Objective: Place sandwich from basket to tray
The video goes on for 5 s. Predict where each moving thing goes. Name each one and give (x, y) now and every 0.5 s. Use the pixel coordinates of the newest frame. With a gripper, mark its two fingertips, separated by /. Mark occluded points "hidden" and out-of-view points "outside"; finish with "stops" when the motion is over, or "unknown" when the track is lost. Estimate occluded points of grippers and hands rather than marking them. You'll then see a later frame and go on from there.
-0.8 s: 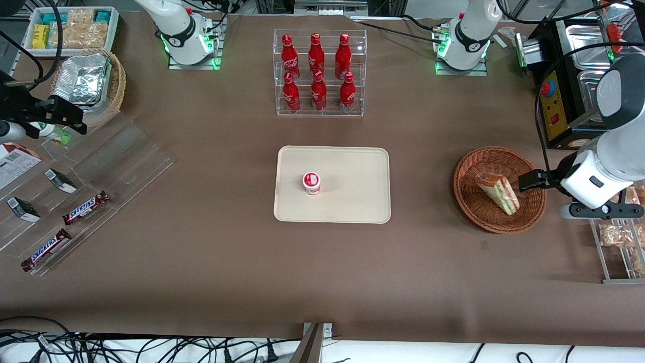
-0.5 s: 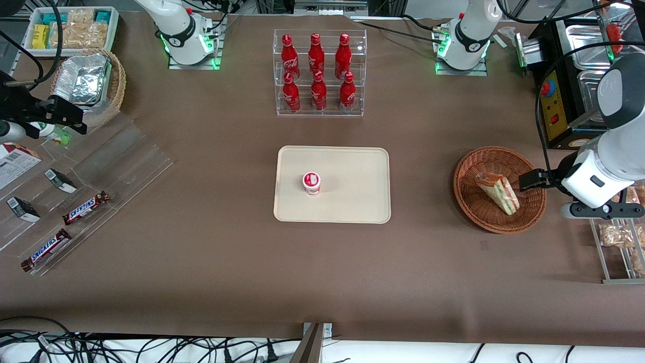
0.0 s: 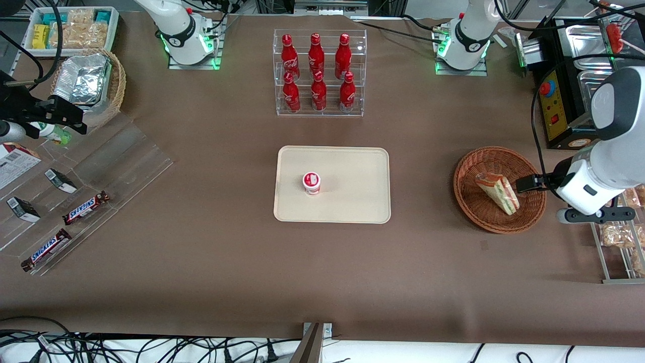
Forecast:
wrapped triangular sandwich: (499, 193) (499, 193) (499, 193) (499, 193) (499, 193) (499, 193) (499, 192) (498, 188) (438, 184) (381, 187) (363, 191)
gripper: (519, 189)/(555, 187) (523, 200)/(553, 187) (504, 206)/(527, 188) (494, 200)/(516, 183) (493, 199)/(514, 181) (489, 197)/(505, 182) (493, 193)/(500, 186) (493, 185)/(502, 180) (429, 174)/(441, 172) (368, 175)/(379, 175) (355, 183)/(365, 183)

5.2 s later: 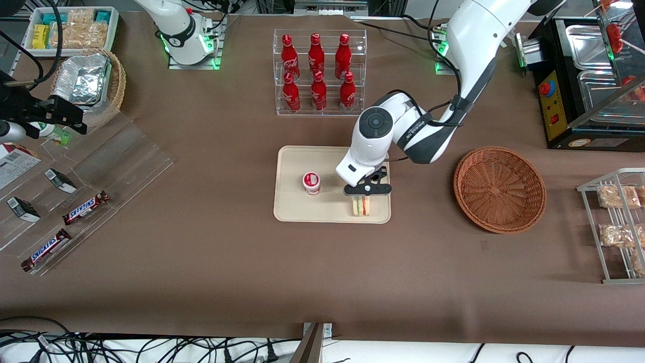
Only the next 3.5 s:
gripper: (354, 184)/(364, 183) (354, 183)/(364, 183) (352, 183)/(367, 183) (347, 184)/(374, 183) (363, 183)/(393, 179) (410, 183)/(444, 175) (440, 188)/(476, 179) (476, 184)/(515, 180)

